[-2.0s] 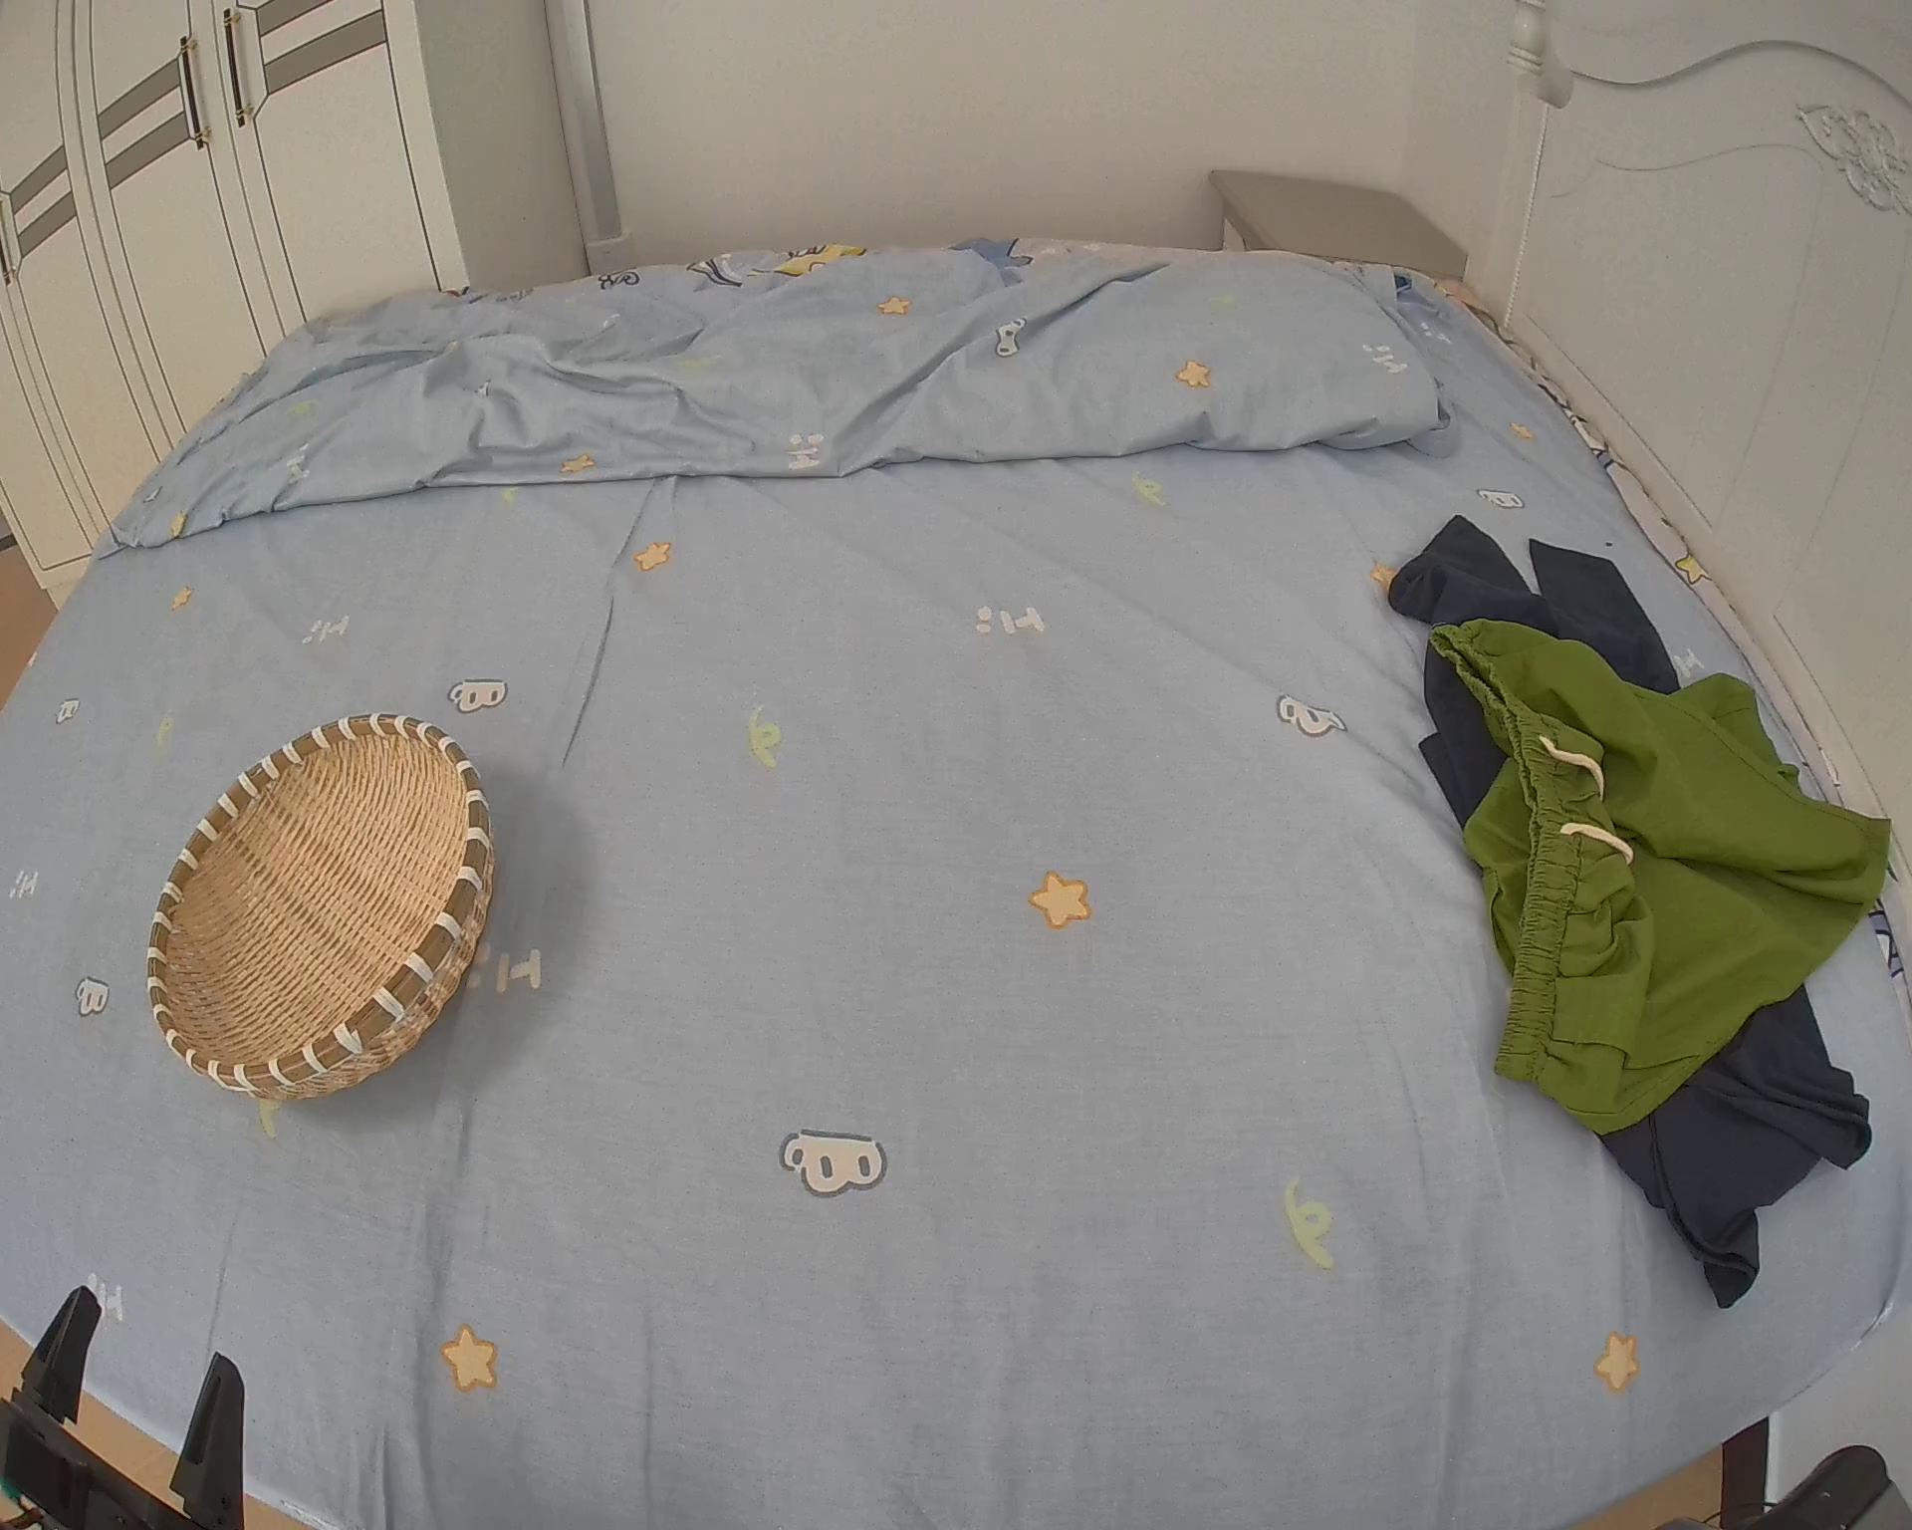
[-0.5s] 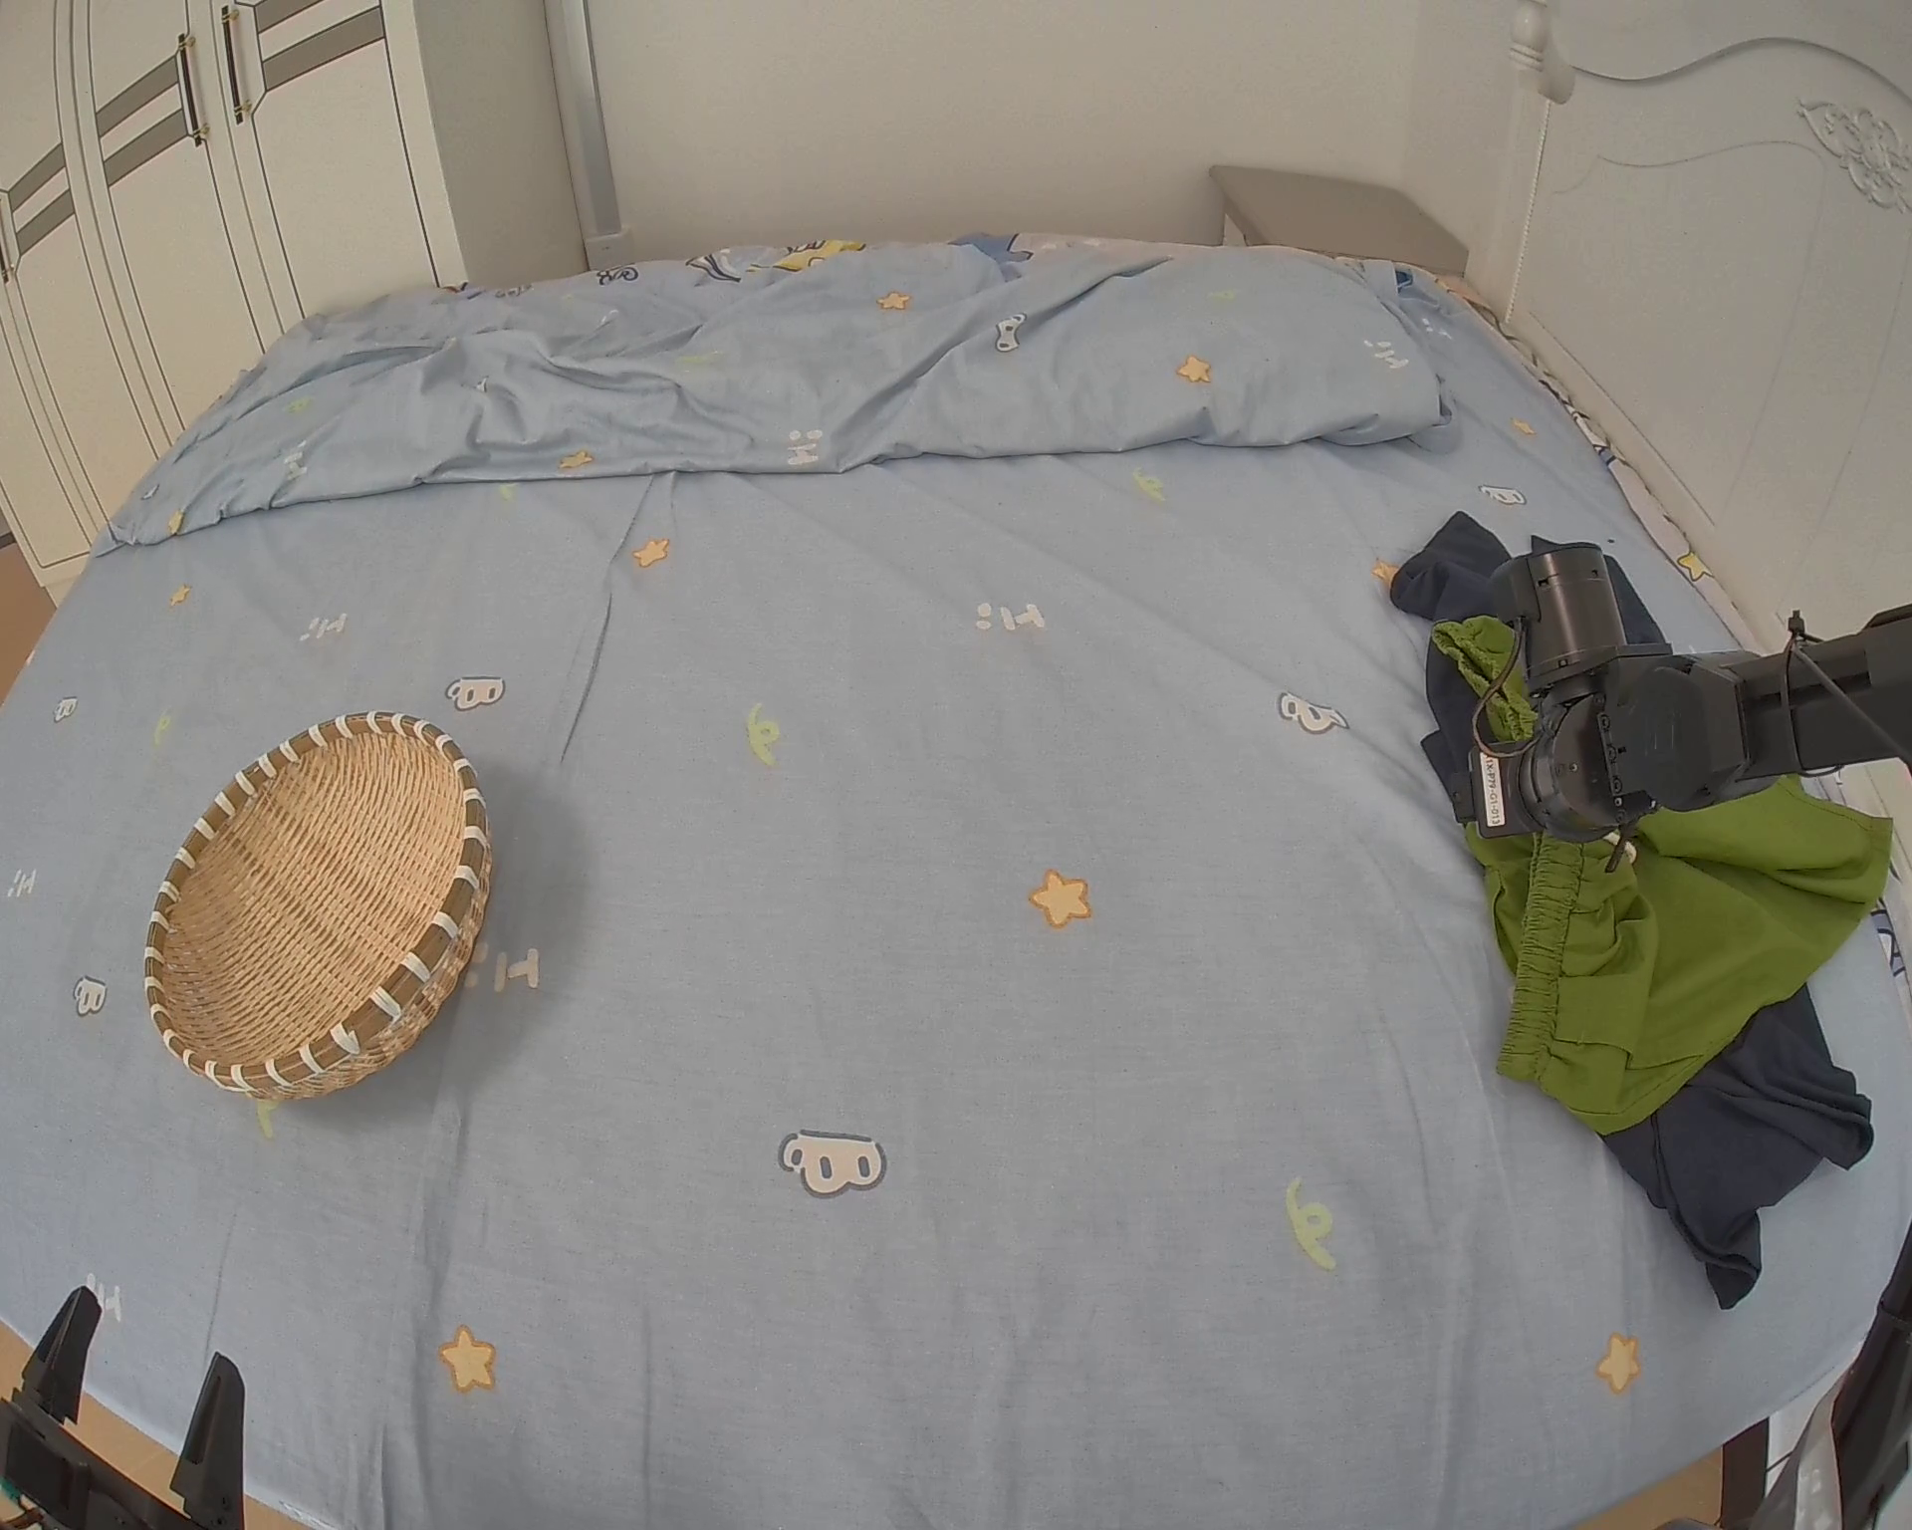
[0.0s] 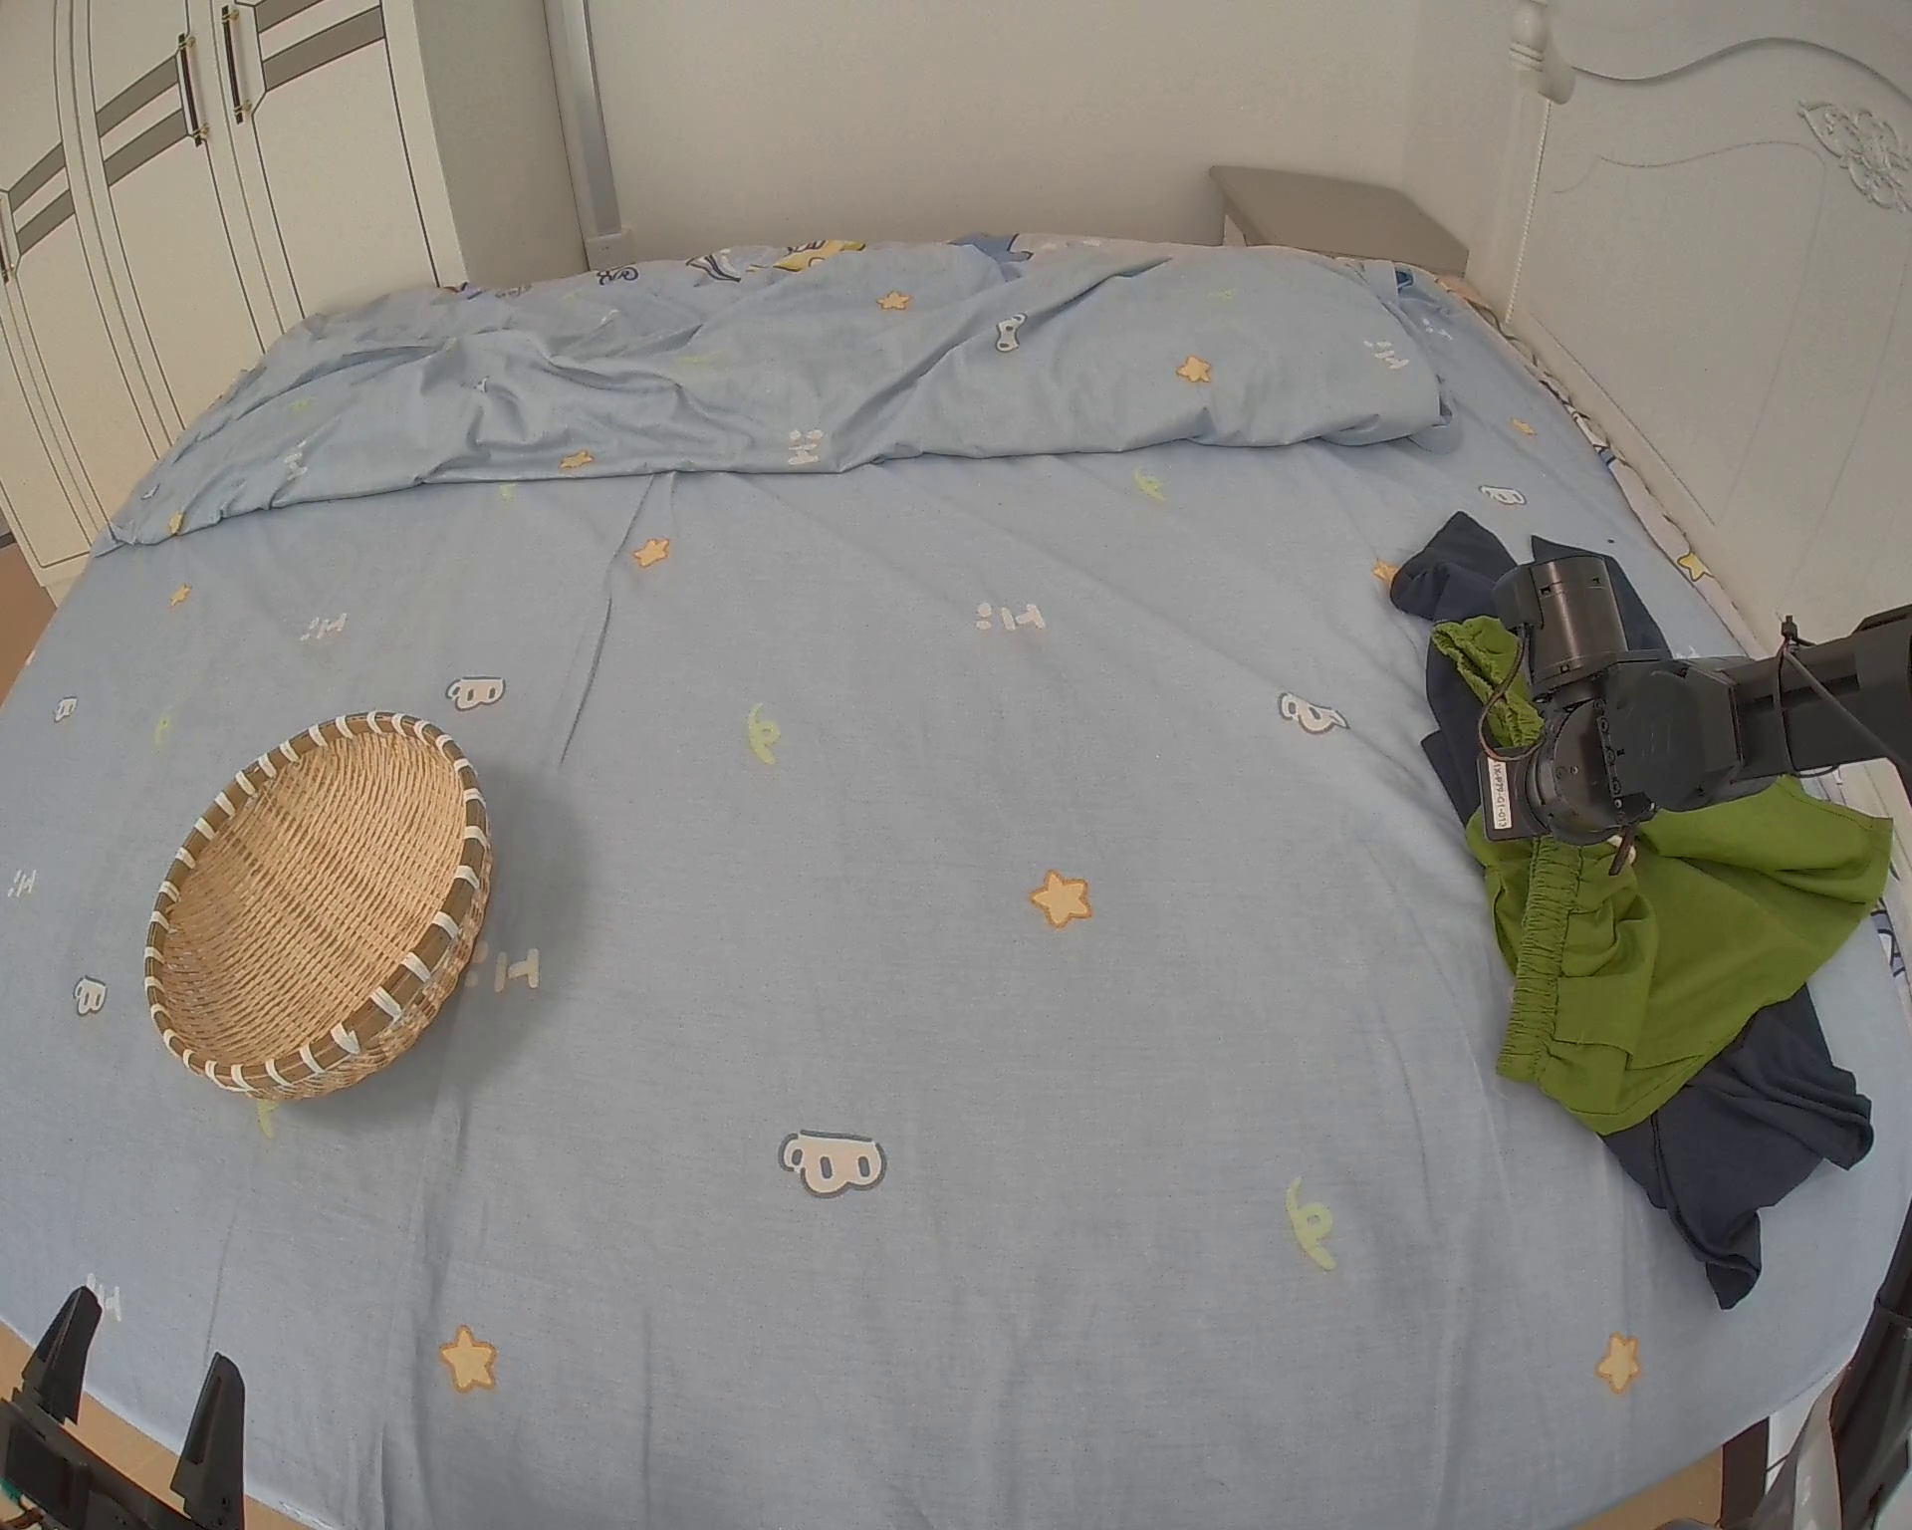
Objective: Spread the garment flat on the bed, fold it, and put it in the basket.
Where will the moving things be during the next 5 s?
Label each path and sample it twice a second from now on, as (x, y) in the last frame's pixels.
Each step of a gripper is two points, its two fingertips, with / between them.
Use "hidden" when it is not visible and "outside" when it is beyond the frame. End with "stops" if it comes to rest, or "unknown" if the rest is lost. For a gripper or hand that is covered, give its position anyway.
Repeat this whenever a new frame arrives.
green drawstring shorts: (1649, 867) (1652, 867) (1625, 894) (1454, 925) (1276, 1007) (1189, 1083) stops
robot's left gripper: (84, 1282)/(216, 1352) (84, 1282)/(216, 1353) (84, 1282)/(216, 1353) (84, 1282)/(216, 1352) (84, 1282)/(216, 1352) (84, 1282)/(216, 1352) (88, 1281)/(227, 1362) (37, 1239)/(156, 1323) (208, 1175)/(274, 1251) (595, 1265)/(696, 1302) (828, 1338)/(922, 1352)
robot's right gripper: (1513, 803)/(1562, 794) (1532, 792)/(1545, 790) (1403, 795)/(1417, 798) (1193, 697)/(1210, 704) (882, 899)/(905, 900) (782, 1062)/(929, 1061) (901, 946)/(1105, 973) (1185, 603)/(1337, 718) (1227, 736)/(1361, 826) (1246, 831)/(1381, 893) (1286, 863)/(1413, 912)

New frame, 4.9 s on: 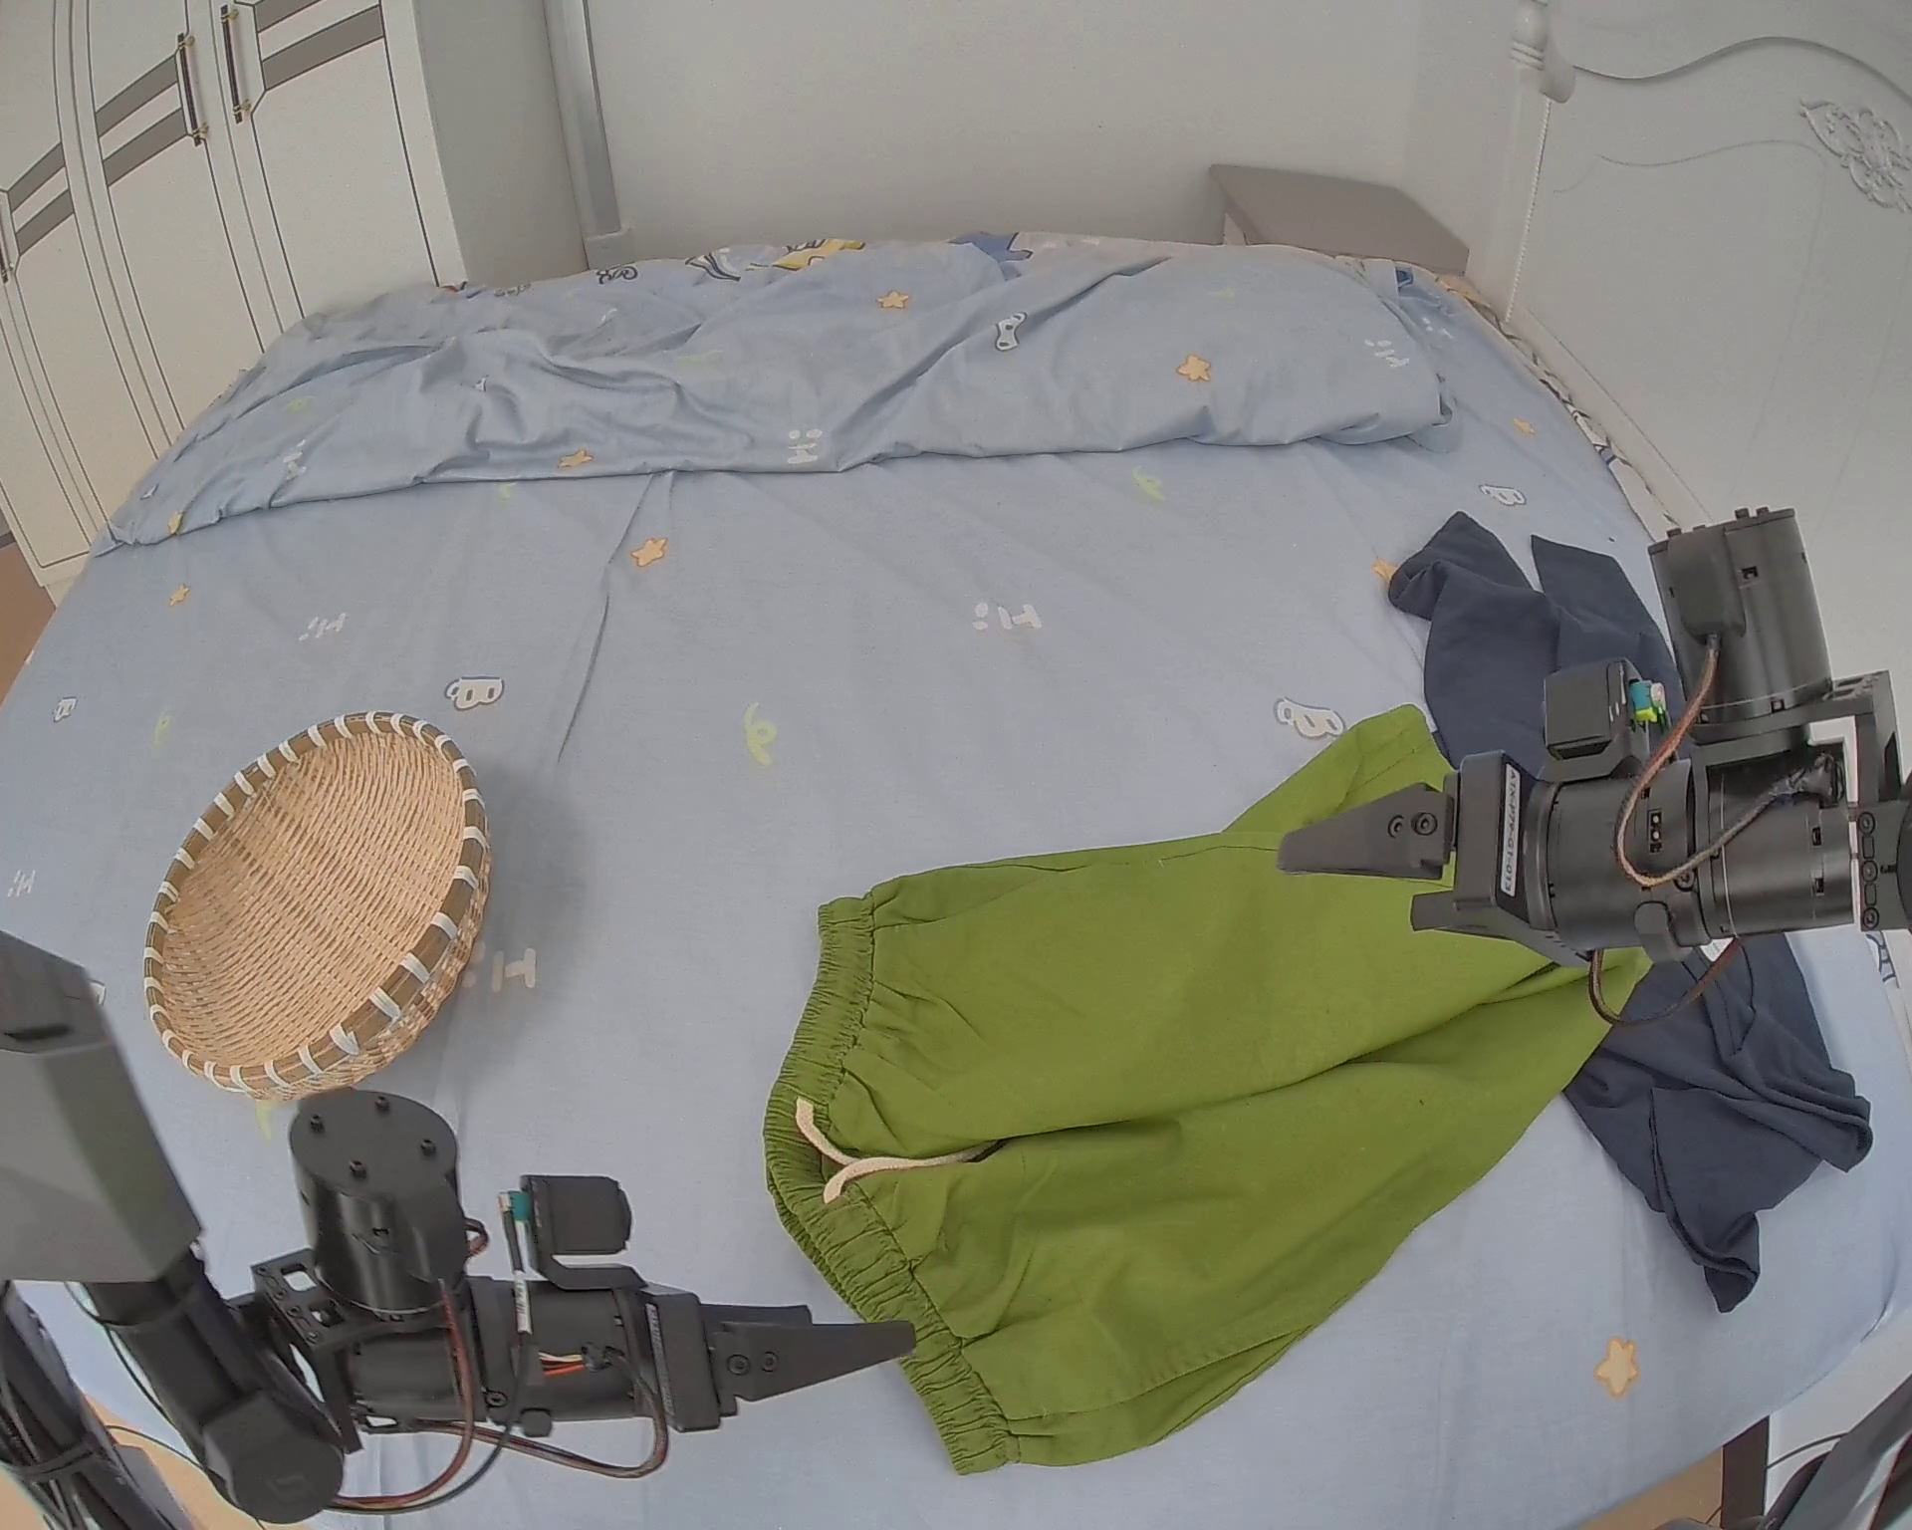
green drawstring shorts: (1183, 1094) (1183, 1094) (1183, 1094) (1183, 1094) (1183, 1097) (1171, 1096) (1106, 1085) (1019, 1101) (950, 1116) stops
robot's left gripper: (796, 1303)/(892, 1323) (869, 1397)/(967, 1398) (860, 1308)/(952, 1295) (878, 1278)/(965, 1259) (897, 1330)/(968, 1321) (910, 1340)/(919, 1339) (714, 1276)/(721, 1270) (507, 1239)/(511, 1234) (452, 1221)/(456, 1216) (453, 1255)/(480, 1221) (476, 1361)/(530, 1349)
robot's right gripper: (1275, 860)/(1405, 911) (1316, 865)/(1438, 913) (1328, 858)/(1449, 907) (1333, 863)/(1453, 912) (1337, 859)/(1456, 909) (1338, 857)/(1457, 907) (1327, 869)/(1444, 917) (1328, 970)/(1445, 1005) (1427, 1136)/(1517, 1151) (1437, 1149)/(1523, 1165) (1439, 1150)/(1524, 1165)

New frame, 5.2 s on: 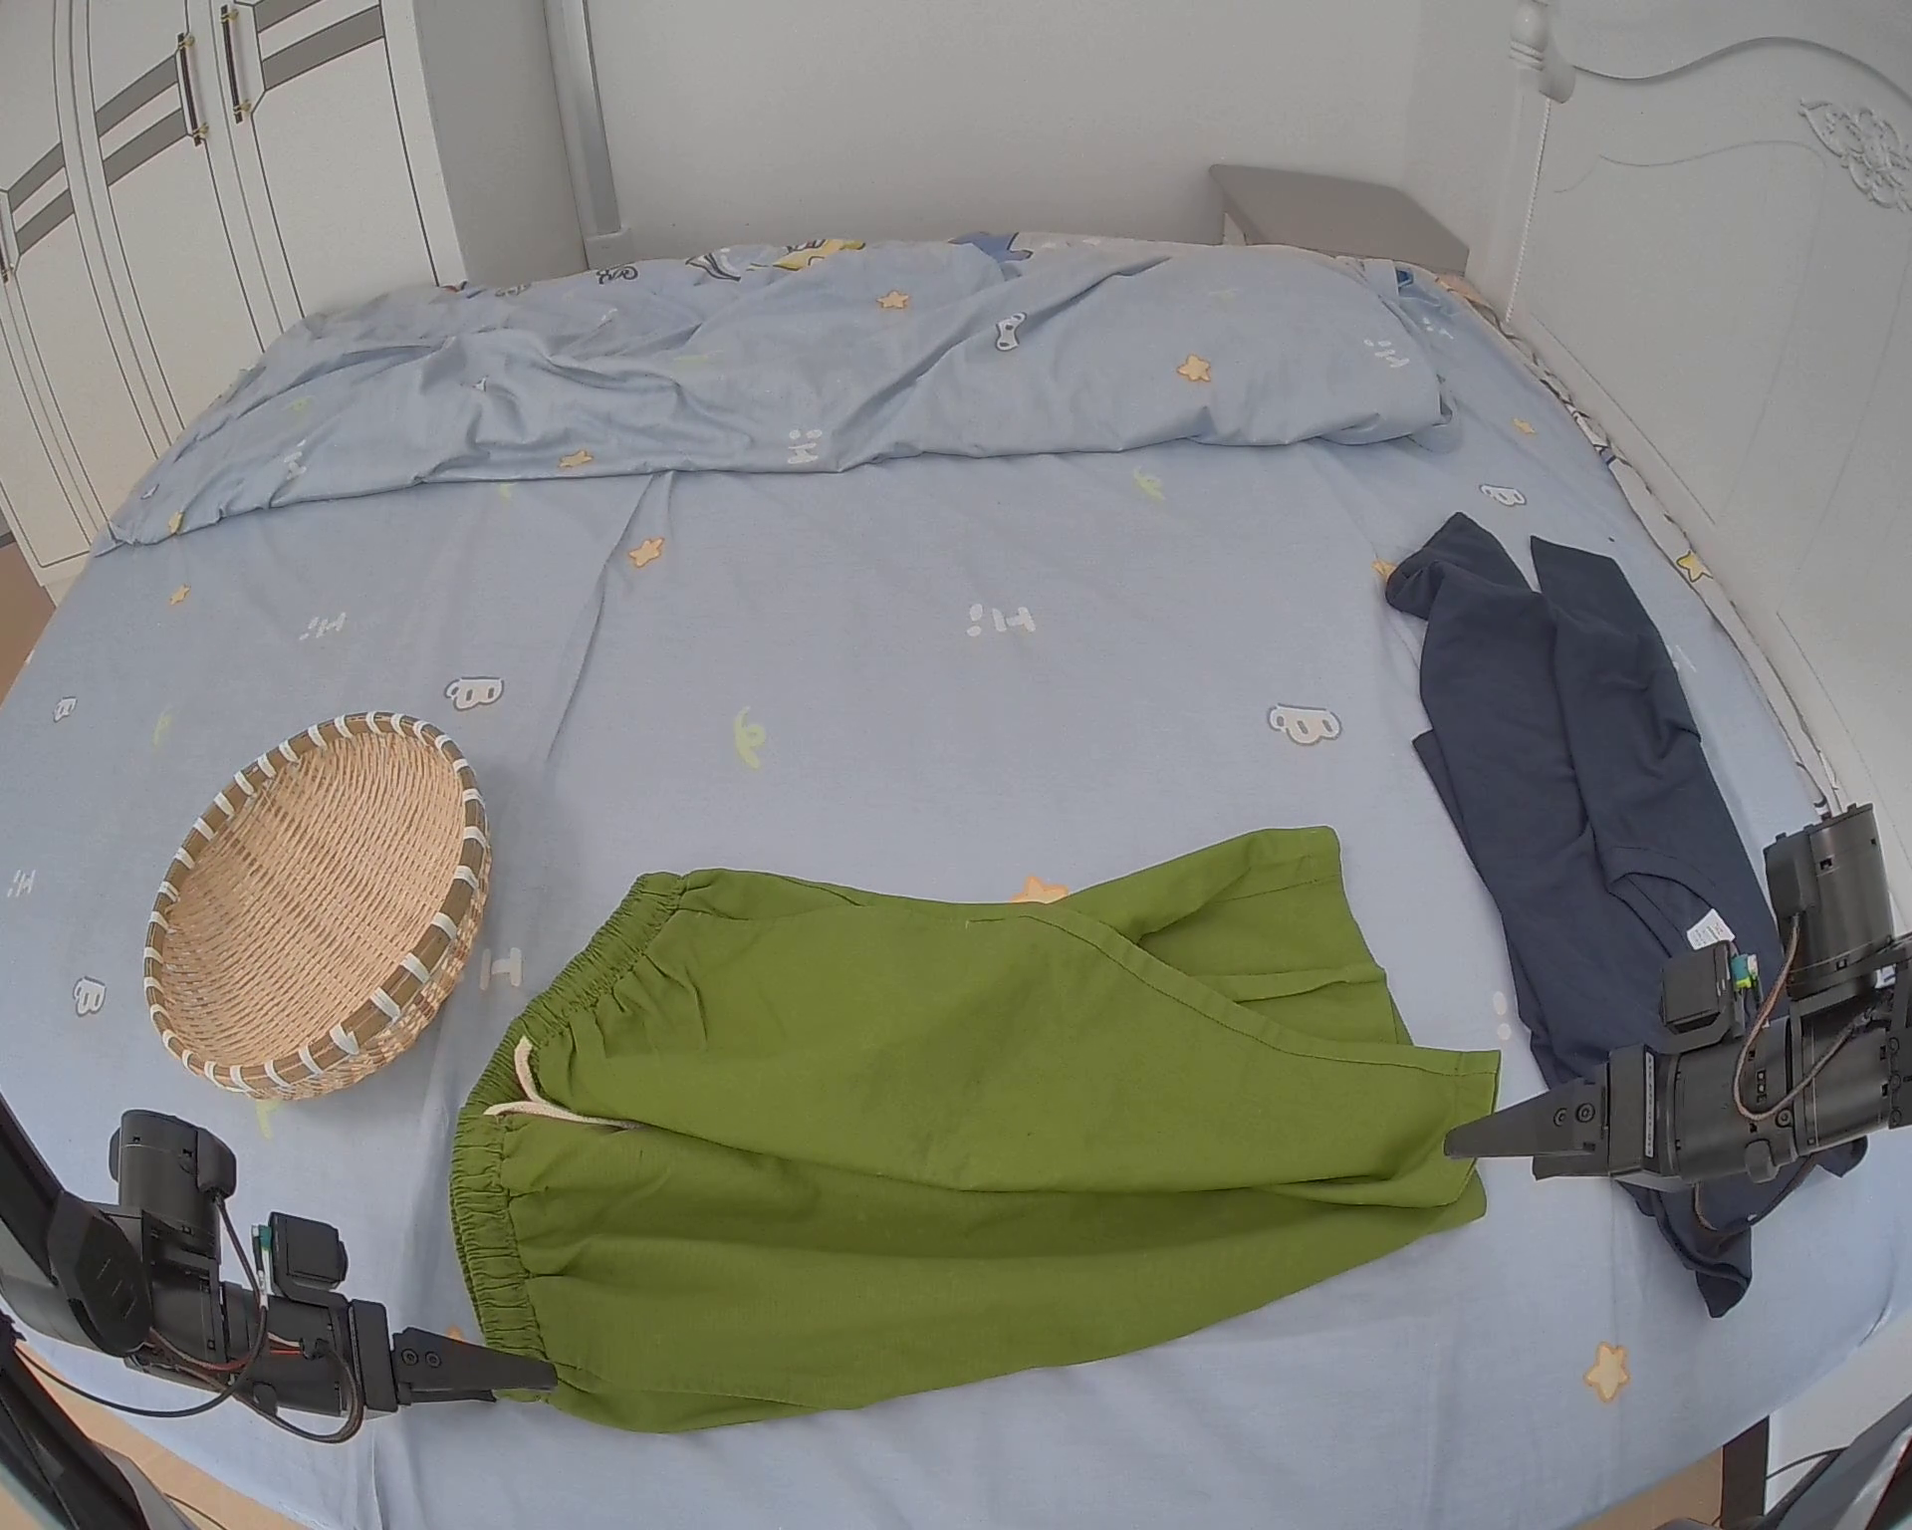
green drawstring shorts: (956, 1130) (956, 1128) (954, 1126) (947, 1124) (947, 1124) (947, 1124) (949, 1128) (960, 1149) (976, 1188) (988, 1222) (994, 1231)
robot's left gripper: (486, 1378)/(540, 1364) (520, 1357)/(528, 1355) (490, 1337)/(494, 1334) (461, 1315)/(465, 1312) (464, 1317)/(467, 1314) (464, 1319)/(468, 1316) (464, 1320)/(468, 1317) (461, 1347)/(465, 1341) (457, 1358)/(461, 1354) (474, 1408)/(479, 1405) (470, 1427)/(478, 1423)
robot's right gripper: (1441, 1149)/(1526, 1164) (1444, 1146)/(1529, 1162) (1443, 1200)/(1530, 1210) (1407, 1273)/(1493, 1257) (1378, 1254)/(1438, 1237) (1369, 1258)/(1417, 1233) (1394, 1271)/(1398, 1269) (1426, 1302)/(1429, 1299) (1467, 1344)/(1471, 1343) (1481, 1382)/(1484, 1381) (1489, 1390)/(1493, 1389)

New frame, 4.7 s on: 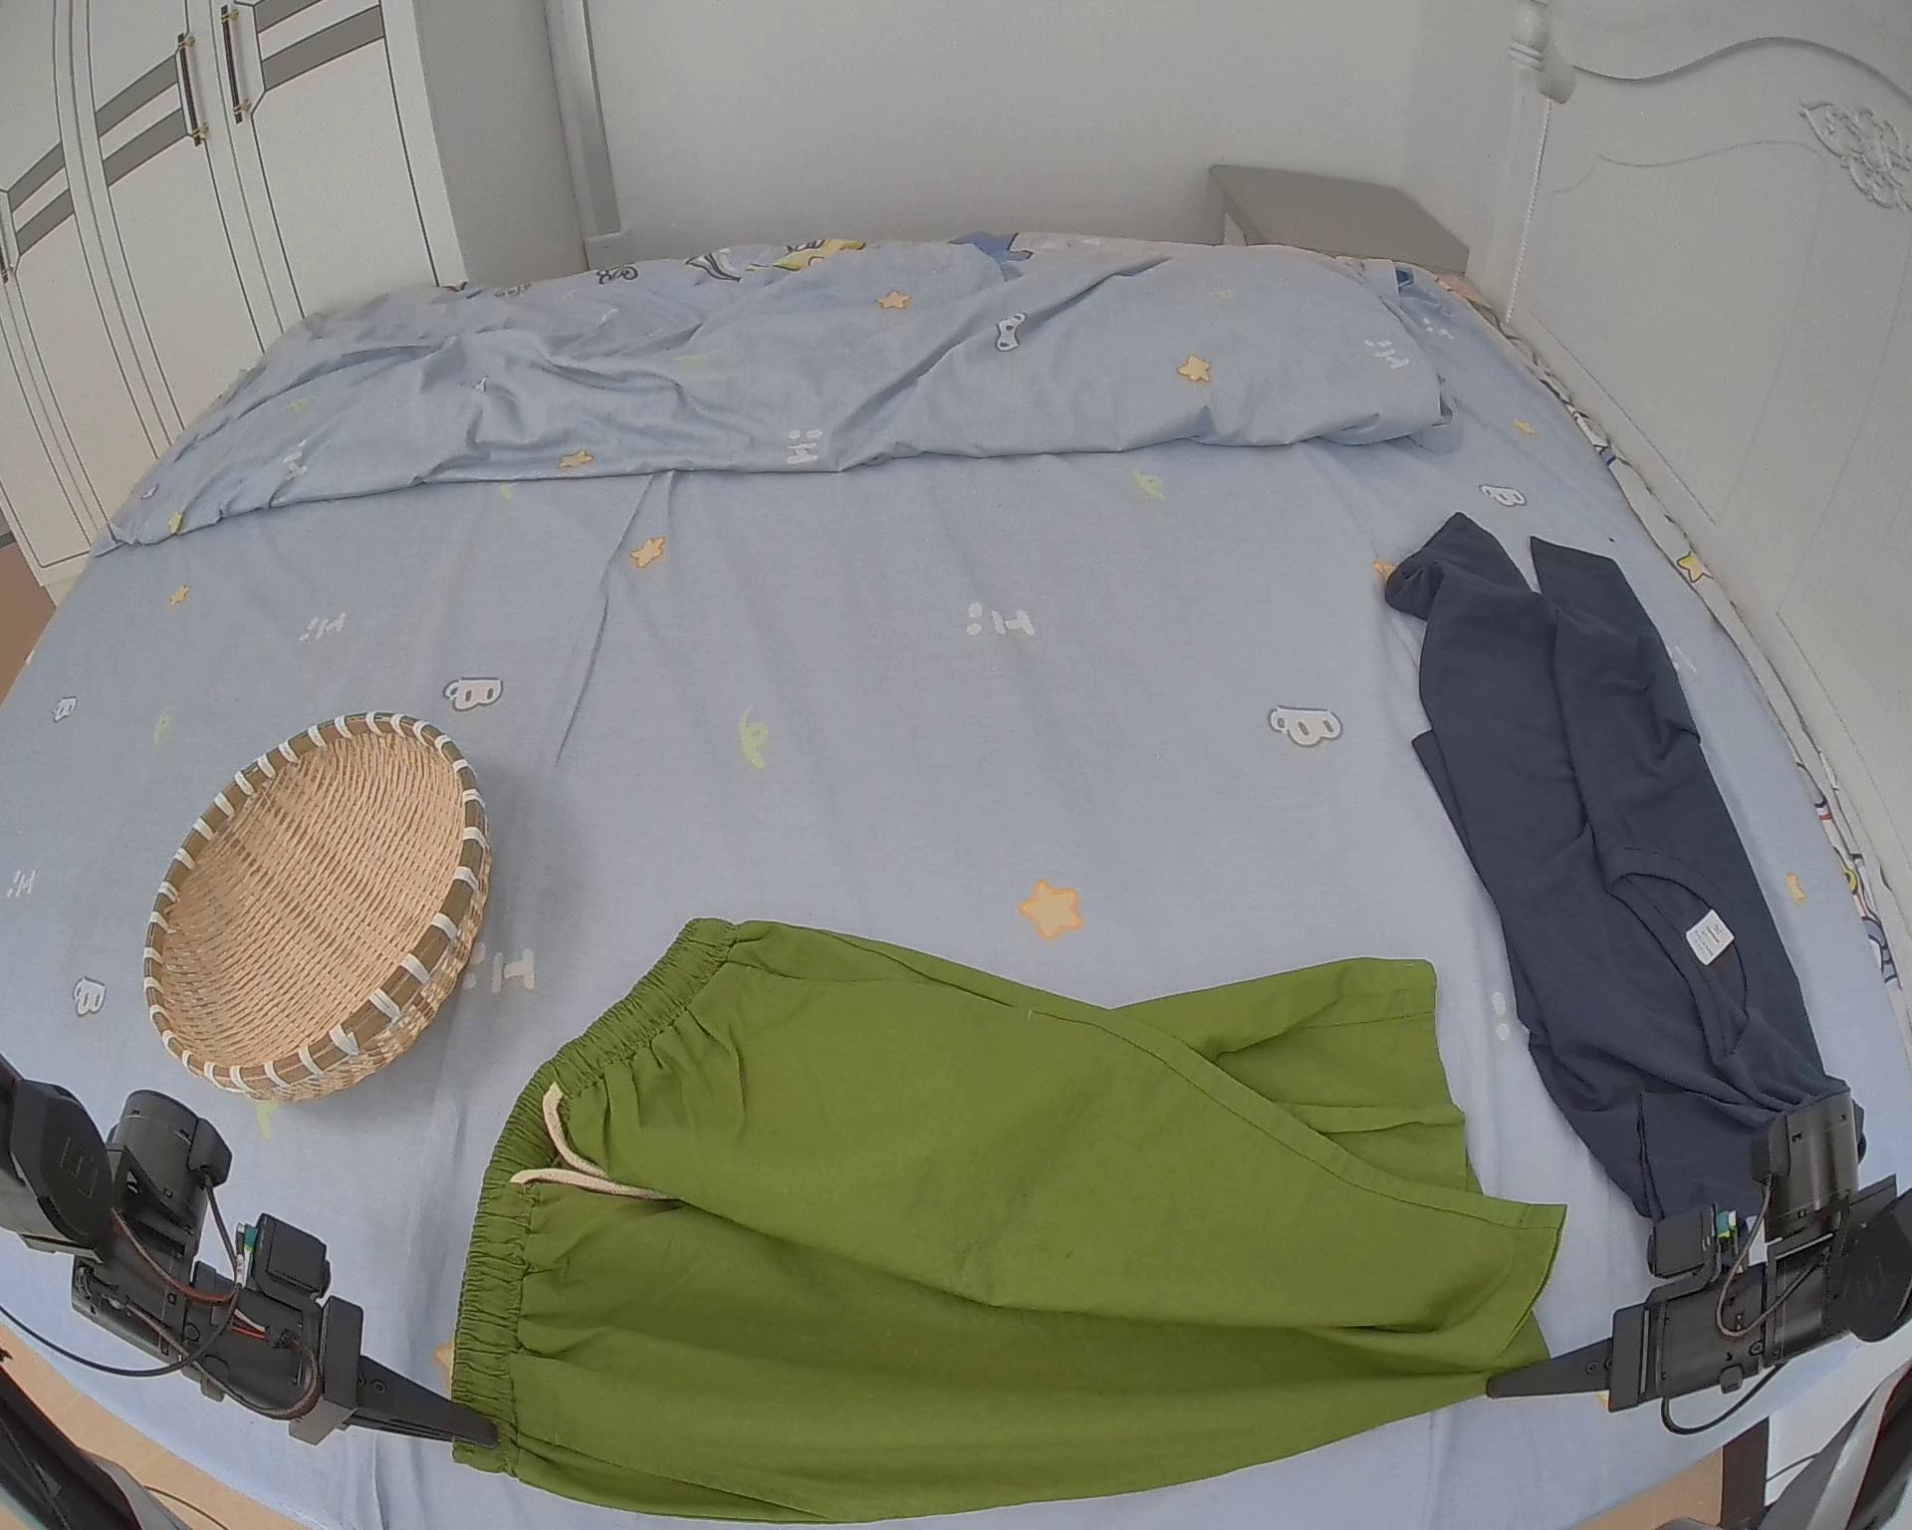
robot's left gripper: (475, 1424)/(481, 1421) (450, 1433)/(498, 1414) (415, 1420)/(482, 1386) (406, 1060)/(475, 1020) (582, 865)/(666, 808) (650, 896)/(736, 838) (671, 943)/(759, 890) (714, 936)/(723, 931) (679, 901)/(688, 895) stops
robot's right gripper: (1485, 1392)/(1489, 1391) (1477, 1392)/(1503, 1387) (1488, 1356)/(1544, 1338) (1579, 1108)/(1632, 1097) (1549, 1048)/(1607, 1033) (1532, 1061)/(1591, 1044) (1533, 1061)/(1592, 1044) (1536, 1056)/(1596, 1040) (1517, 1191)/(1588, 1169) (1471, 1274)/(1546, 1245) (1451, 1239)/(1517, 1223)

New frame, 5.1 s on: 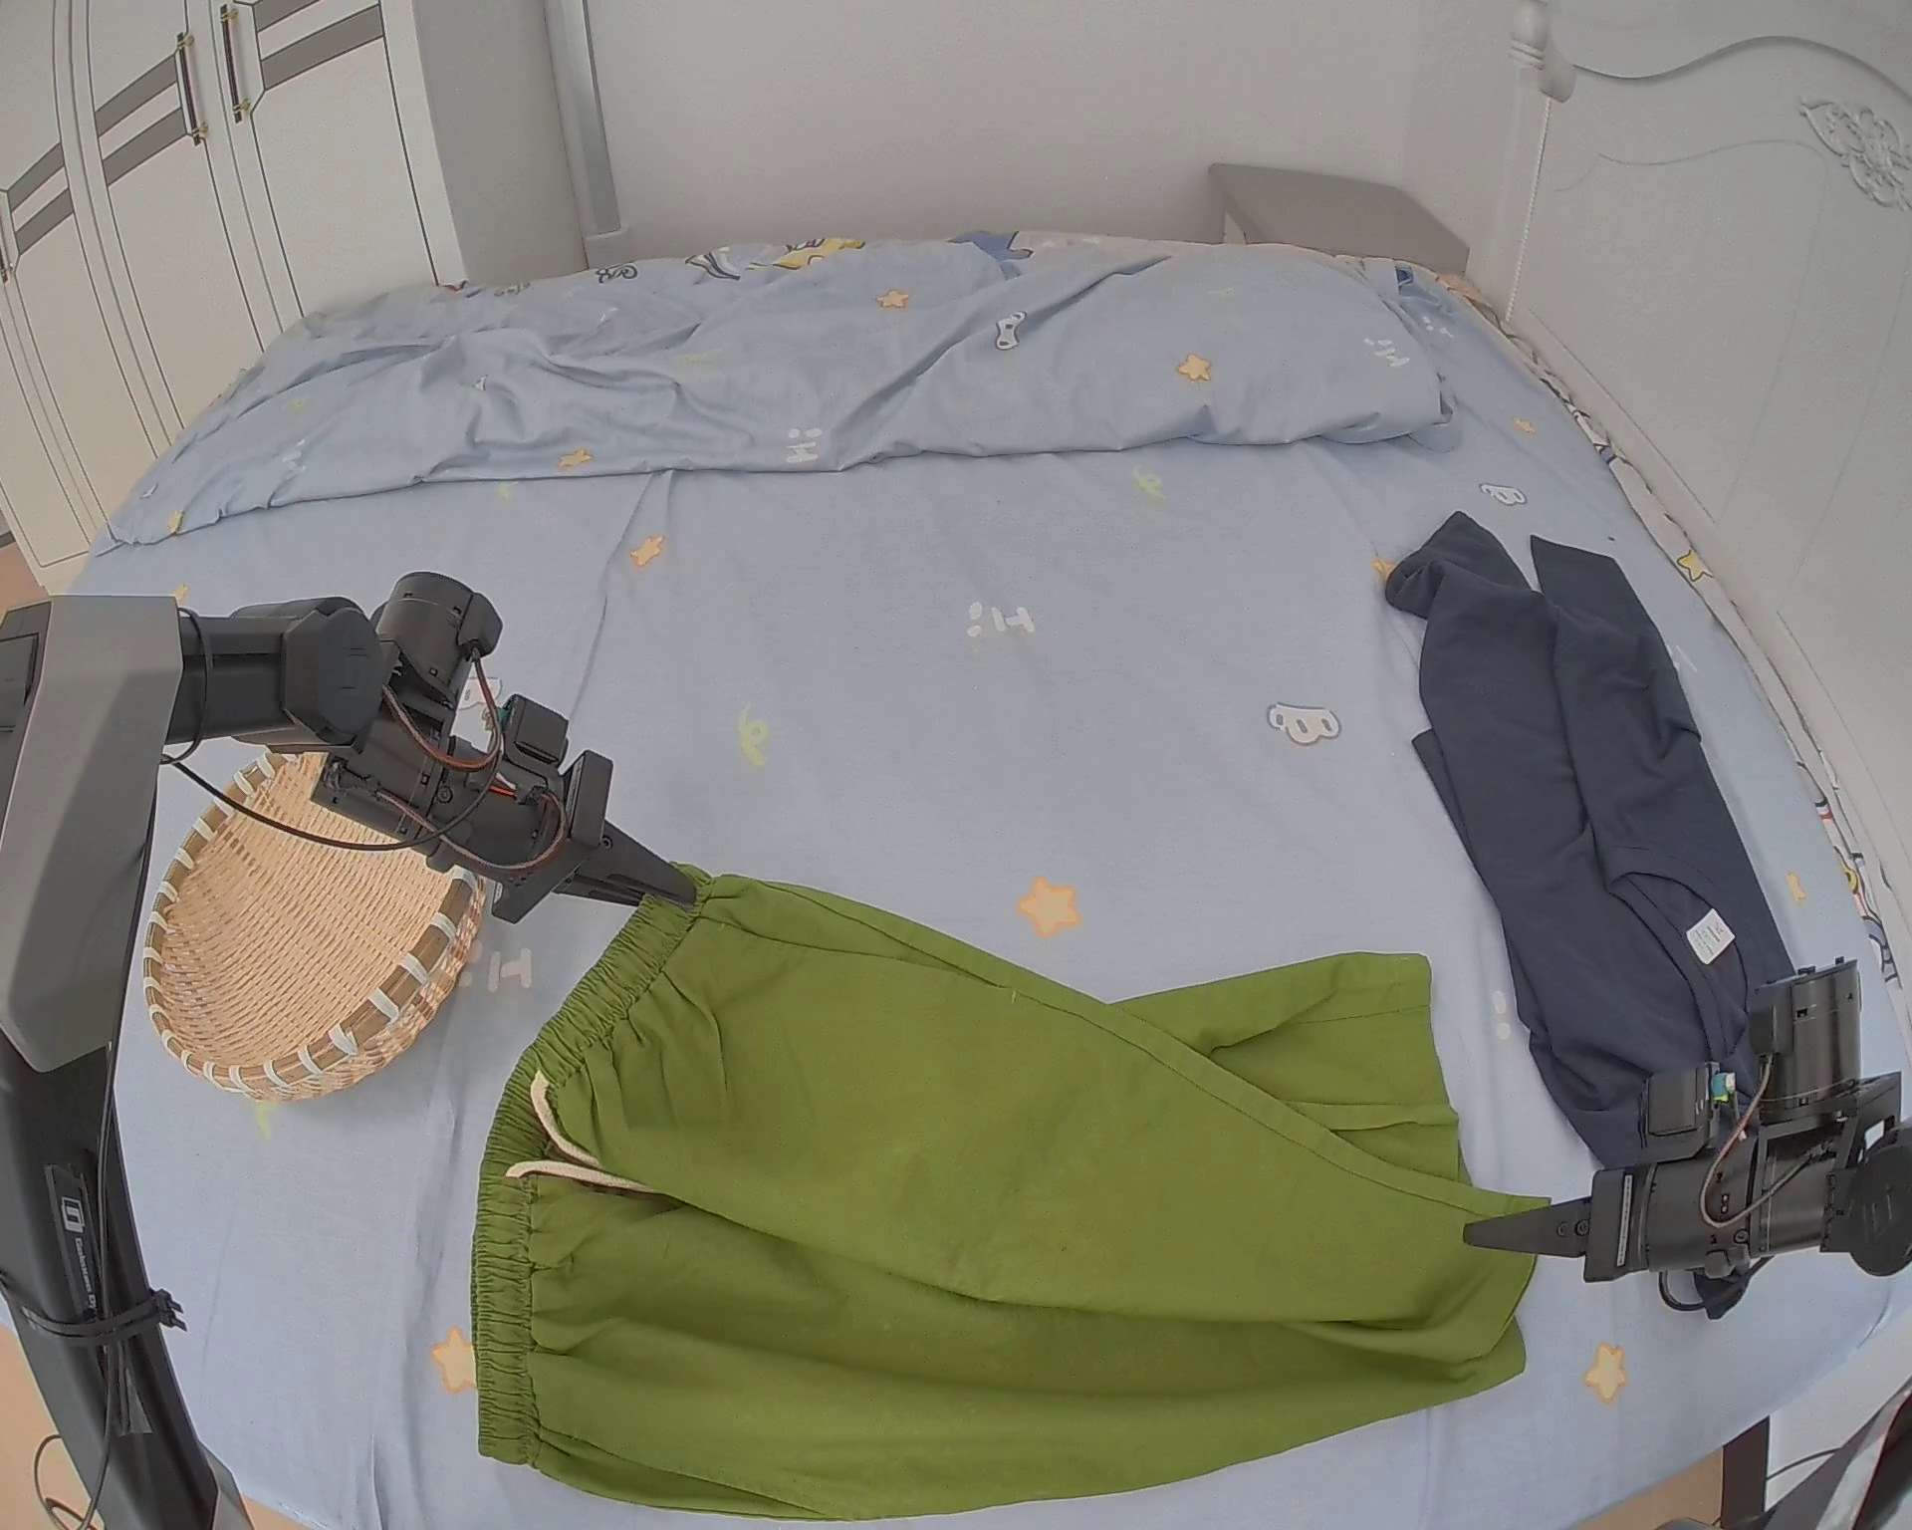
green drawstring shorts: (983, 1210) (996, 1158) (1009, 1106) (1016, 1061) (1002, 1044) (989, 1028) (980, 1035) (980, 1050) (986, 1067) stops
round wicker basket: (320, 905) (320, 905) (320, 905) (320, 905) (320, 905) (320, 905) (320, 905) (314, 912) (302, 926) (299, 939) (296, 951)
robot's left gripper: (670, 890)/(679, 884) (665, 890)/(674, 884) (615, 852)/(623, 846) (536, 781)/(544, 774) (510, 725)/(517, 719) (513, 729)/(520, 723) (520, 728)/(527, 723) (519, 729)/(538, 714) (488, 751)/(559, 699) (447, 726)/(519, 670) (521, 804)/(602, 753)
robot's right gripper: (1458, 1235)/(1502, 1226) (1480, 1216)/(1486, 1215) (1505, 862)/(1511, 864) (1442, 538)/(1449, 541) (1346, 558)/(1353, 560) (1333, 543)/(1340, 545) (1294, 582)/(1301, 584) (1267, 634)/(1291, 638) (1230, 647)/(1324, 666) (1262, 624)/(1356, 646) (1316, 740)/(1410, 763)

